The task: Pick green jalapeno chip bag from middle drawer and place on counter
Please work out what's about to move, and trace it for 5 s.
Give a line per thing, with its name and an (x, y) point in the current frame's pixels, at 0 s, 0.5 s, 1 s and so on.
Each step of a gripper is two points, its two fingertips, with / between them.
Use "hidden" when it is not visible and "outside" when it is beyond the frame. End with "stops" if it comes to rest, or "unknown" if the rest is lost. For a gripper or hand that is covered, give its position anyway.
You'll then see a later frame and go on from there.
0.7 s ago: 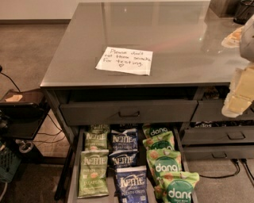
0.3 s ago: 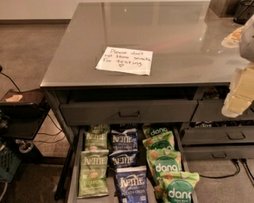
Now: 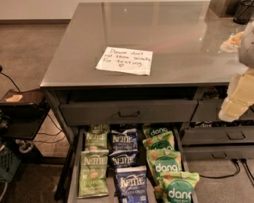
robot gripper: (223, 119)/(221, 48) (196, 136)/(198, 69) (166, 151)/(171, 89) (139, 166)/(145, 109) (128, 174)/(134, 119) (122, 178)/(127, 125) (115, 182)/(118, 131) (107, 186)/(109, 138) (100, 187)/(103, 142) (96, 186)/(100, 145) (94, 184)/(101, 147)

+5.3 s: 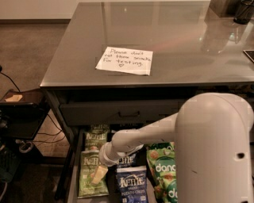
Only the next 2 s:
green Kettle jalapeno chip bag: (94, 174) (94, 174) (94, 174) (93, 177) (92, 181)
robot gripper: (94, 183)/(102, 148) (96, 181)/(103, 149) (100, 181)/(104, 152) (100, 177)/(103, 159) (97, 170)/(100, 163)

